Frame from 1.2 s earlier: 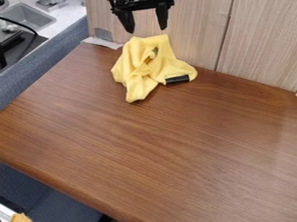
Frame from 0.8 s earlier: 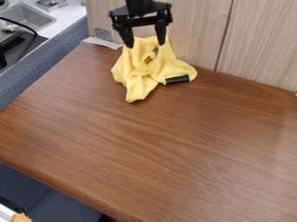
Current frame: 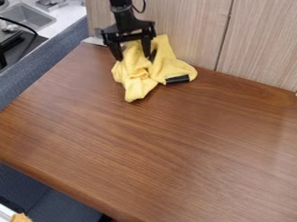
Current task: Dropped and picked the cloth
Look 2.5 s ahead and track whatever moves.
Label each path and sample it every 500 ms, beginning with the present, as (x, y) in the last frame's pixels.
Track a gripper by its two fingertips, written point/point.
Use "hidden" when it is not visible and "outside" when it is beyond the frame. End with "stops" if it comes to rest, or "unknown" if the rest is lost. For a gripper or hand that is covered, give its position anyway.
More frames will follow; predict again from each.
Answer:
yellow cloth: (148, 67) (148, 68) (171, 82) (198, 107) (204, 114) (205, 115)
black robot gripper: (120, 60)/(148, 57) (121, 70)/(148, 68) (140, 80)/(169, 80) (164, 100)/(194, 104) (170, 98)/(202, 102) (175, 73)/(210, 75)

